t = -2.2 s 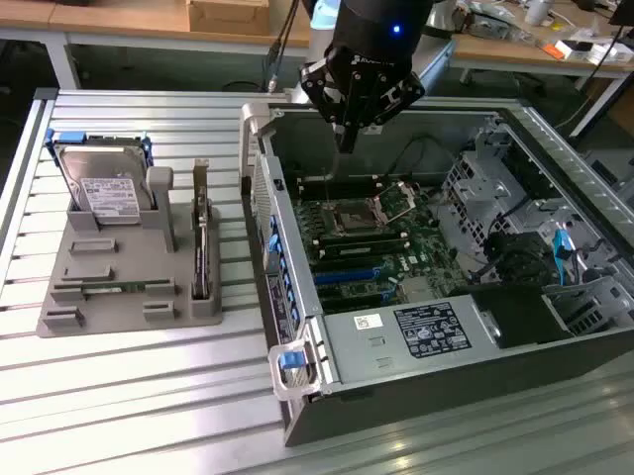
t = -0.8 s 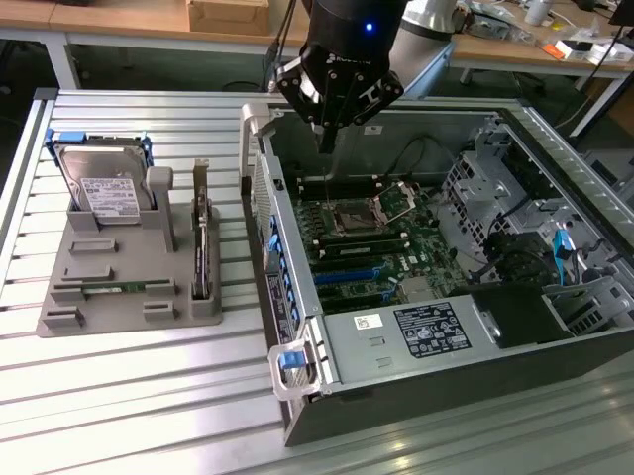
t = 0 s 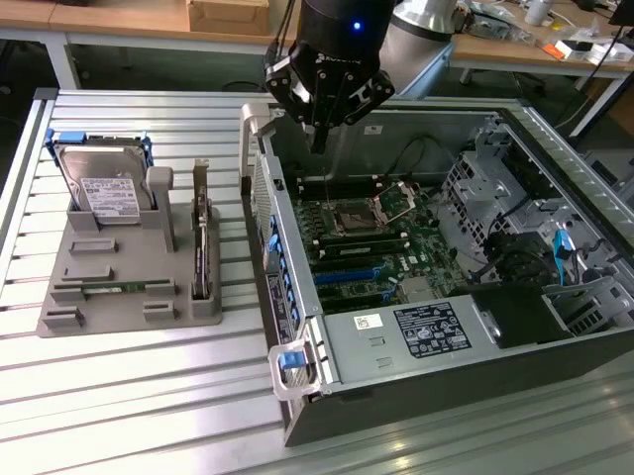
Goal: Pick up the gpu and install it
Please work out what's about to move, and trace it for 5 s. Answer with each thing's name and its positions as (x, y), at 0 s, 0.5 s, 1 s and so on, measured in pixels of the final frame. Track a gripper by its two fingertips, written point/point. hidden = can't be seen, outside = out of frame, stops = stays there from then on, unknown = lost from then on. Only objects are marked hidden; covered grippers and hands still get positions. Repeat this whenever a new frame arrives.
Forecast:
gripper: (318, 150)/(317, 150) (312, 150)/(312, 150) (305, 150)/(305, 150) (300, 150)/(299, 150) (293, 150)/(293, 150) (289, 150)/(288, 150) (283, 151)/(283, 151) (278, 151)/(278, 151) (274, 151)/(273, 151) (264, 151)/(263, 151) (257, 151)/(257, 151)

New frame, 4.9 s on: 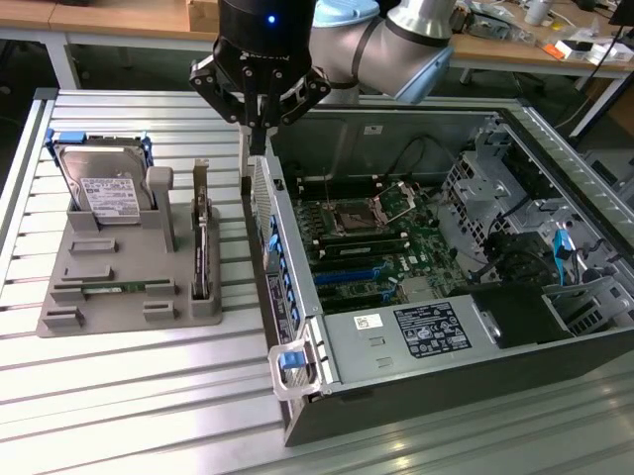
gripper: (259, 151)/(258, 151) (248, 151)/(248, 151) (241, 152)/(241, 151) (234, 152)/(234, 152) (224, 152)/(224, 152) (217, 152)/(217, 152) (212, 152)/(211, 152) (212, 152)/(211, 152) (214, 153)/(209, 153) (225, 153)/(198, 153) (225, 154)/(198, 154)

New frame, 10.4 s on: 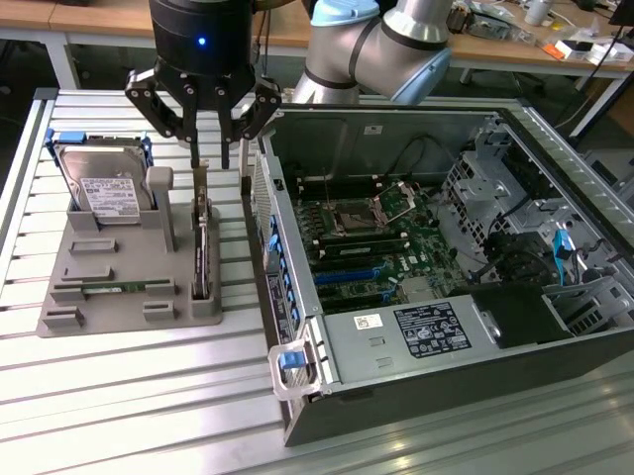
gripper: (225, 164)/(199, 164) (225, 165)/(199, 165) (225, 167)/(199, 166) (225, 167)/(199, 167) (225, 168)/(199, 168) (224, 170)/(199, 170) (224, 171)/(199, 171) (224, 173)/(200, 173) stops

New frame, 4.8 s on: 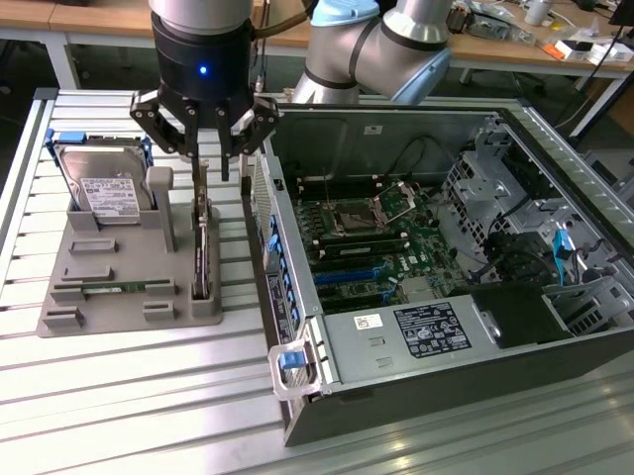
gripper: (224, 177)/(200, 177) (224, 179)/(200, 179) (224, 180)/(200, 180) (224, 181)/(200, 181) (224, 183)/(200, 183) (224, 184)/(200, 185) (224, 186)/(200, 186) (225, 188)/(201, 188) (225, 190)/(201, 190) (225, 193)/(201, 194) (225, 196)/(201, 196)

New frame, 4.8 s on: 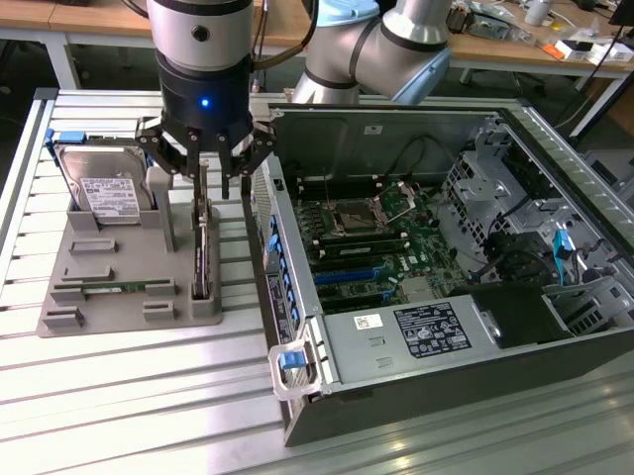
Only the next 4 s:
gripper: (225, 195)/(201, 195) (225, 197)/(201, 197) (225, 200)/(201, 200) (225, 202)/(201, 202) (225, 204)/(202, 205) (225, 206)/(202, 207) (225, 209)/(202, 210) stops

